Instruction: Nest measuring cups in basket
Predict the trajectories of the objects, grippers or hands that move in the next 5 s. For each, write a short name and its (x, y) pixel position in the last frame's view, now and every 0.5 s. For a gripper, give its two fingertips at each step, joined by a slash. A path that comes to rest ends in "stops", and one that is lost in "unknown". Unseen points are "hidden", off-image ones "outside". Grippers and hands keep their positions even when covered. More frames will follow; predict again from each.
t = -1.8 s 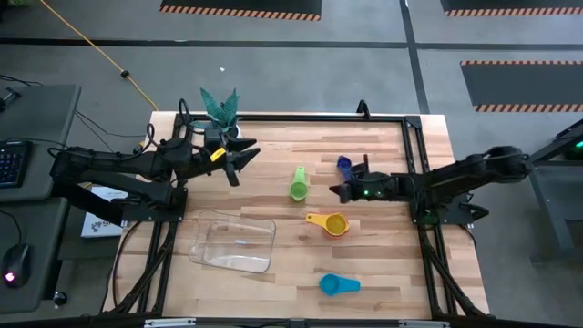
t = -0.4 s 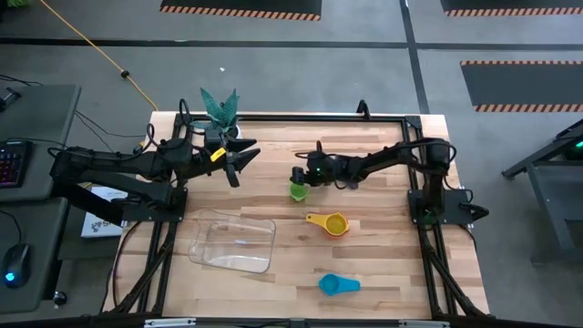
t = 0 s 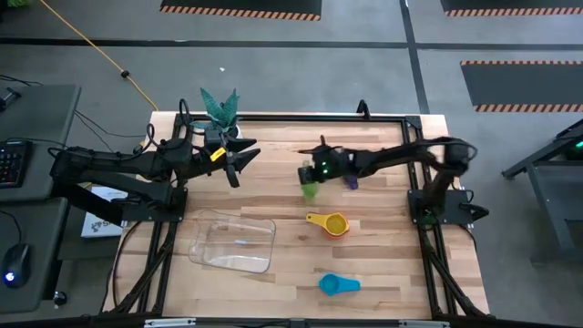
green measuring cup: (309, 186) (338, 212) (332, 220) (333, 226) (333, 226) (337, 226) (341, 227) stops
yellow measuring cup: (331, 222) (331, 222) (331, 222) (331, 222) (331, 223) (335, 226) (337, 227) (338, 228) stops
orange measuring cup: (332, 226) (332, 226) (332, 226) (332, 226) (332, 226) (336, 229) (338, 230) (339, 231) stops
robot's right gripper: (301, 177)/(302, 177) (330, 206)/(330, 206) (323, 221)/(323, 221) (326, 228)/(326, 228) (327, 227)/(327, 227) (329, 226)/(329, 226) (330, 228)/(330, 228) (336, 231)/(336, 231) (335, 233)/(335, 233) (334, 232)/(334, 226) (332, 223)/(333, 214)

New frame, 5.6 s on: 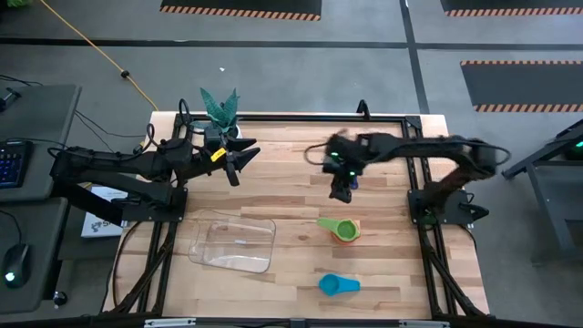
light blue measuring cup: (338, 284) (338, 284) (338, 284) (338, 284) (338, 284) (338, 284) (338, 284) (337, 284) (335, 284) (332, 284) (341, 272)
robot's right gripper: (330, 198)/(332, 189) (339, 181)/(343, 177) (338, 178)/(341, 174) (337, 178)/(341, 173) (336, 174)/(338, 169) (332, 178)/(333, 169) (359, 263)/(359, 251) (352, 297)/(351, 284) (349, 288)/(347, 274) (346, 290)/(344, 278) (365, 296)/(364, 296)

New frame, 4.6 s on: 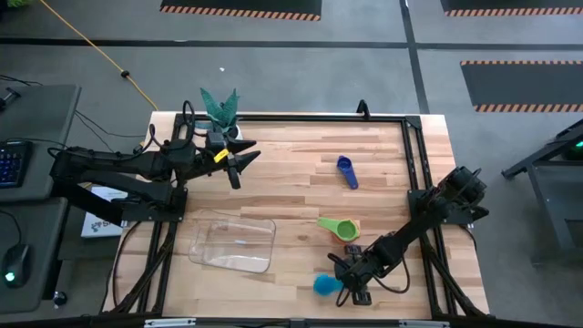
light blue measuring cup: (332, 284) (344, 262) (343, 210) (322, 176) (311, 171) (302, 166) (277, 152) (281, 139) (296, 141) stops
robot's left gripper: (257, 143)/(260, 151) (257, 143)/(260, 151) (266, 143)/(269, 152) (294, 155)/(300, 170) (295, 155)/(302, 168) (297, 161)/(297, 162) (266, 146)/(267, 147) (277, 144)/(277, 144) (291, 147)/(291, 147) stops
robot's right gripper: (346, 288)/(344, 280) (374, 291)/(374, 291) (362, 226)/(362, 226) (331, 184)/(331, 184) (321, 187)/(321, 187) (323, 187)/(323, 186) (351, 189)/(356, 178) (324, 161)/(327, 153) (297, 149)/(303, 139) (294, 147)/(299, 137) (297, 143)/(297, 143)

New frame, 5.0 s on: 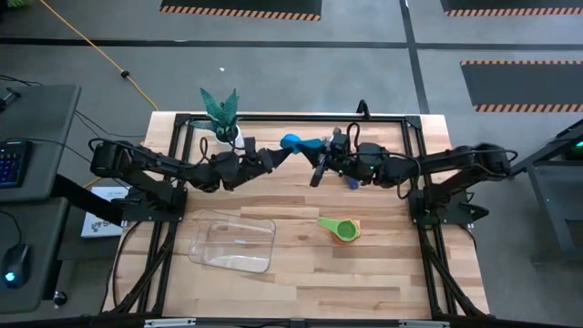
light blue measuring cup: (299, 142) (316, 169) (333, 197) (351, 224) (346, 226) (345, 226) (342, 227) stops
robot's left gripper: (293, 150)/(293, 149) (296, 151)/(297, 151) (281, 135)/(281, 141) (269, 126)/(272, 135) (270, 128)/(273, 137) (269, 127)/(272, 136) (269, 127)/(272, 136) (269, 126)/(272, 134) stops
robot's right gripper: (297, 143)/(297, 143) (332, 142)/(332, 141) (338, 193)/(338, 193) (348, 225)/(348, 225) (345, 229)/(345, 229) (346, 229)/(346, 229) (345, 230)/(341, 224) (338, 214)/(335, 205) (334, 212)/(335, 207) (314, 225)/(314, 225) (317, 234)/(317, 234)

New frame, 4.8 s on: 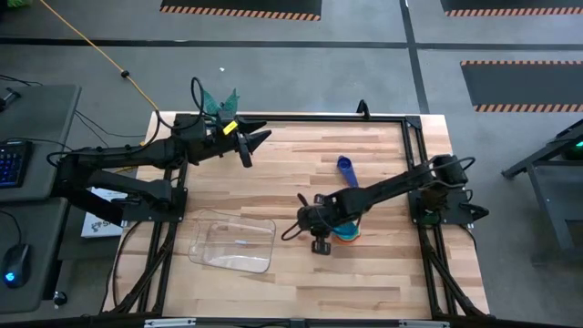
dark purple measuring cup: (347, 170) (347, 170) (347, 170) (347, 170) (347, 170) (345, 172) (342, 175) (324, 174) (307, 173) (287, 158) (265, 134)
robot's left gripper: (267, 123)/(271, 131) (267, 123)/(271, 131) (266, 123)/(271, 131) (266, 123)/(271, 131) (266, 123)/(271, 130) (267, 124)/(271, 131) (268, 127)/(272, 134) (281, 146)/(283, 155) (289, 156)/(293, 165) (290, 165)/(290, 166) (256, 132)/(257, 132)
robot's right gripper: (312, 232)/(312, 232) (321, 233)/(321, 233) (324, 220)/(324, 220) (352, 188)/(352, 188) (353, 168)/(362, 168) (343, 175)/(353, 174) (341, 178)/(342, 178) (328, 166)/(328, 166) (306, 176)/(306, 176) (306, 182)/(306, 180) (320, 184)/(325, 174)

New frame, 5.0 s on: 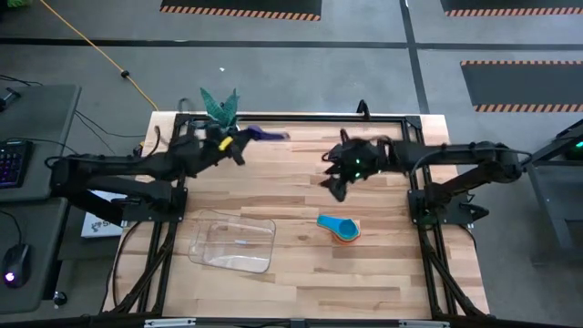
dark purple measuring cup: (265, 134) (267, 137) (272, 137) (291, 128) (337, 189) (357, 225) (345, 222) (343, 222) stops
robot's left gripper: (256, 132)/(257, 132) (261, 142)/(261, 142) (268, 142)/(268, 142) (272, 143)/(273, 143) (268, 143)/(270, 146) (269, 146)/(271, 150) stops
robot's right gripper: (320, 184)/(325, 174) (281, 152)/(286, 147) (275, 132)/(278, 128) (289, 122)/(289, 122) (354, 175)/(354, 175) (343, 222)/(343, 222) (336, 229)/(336, 229) (335, 229)/(335, 229) (335, 230)/(334, 228) (329, 229)/(328, 224) (316, 217)/(314, 211)

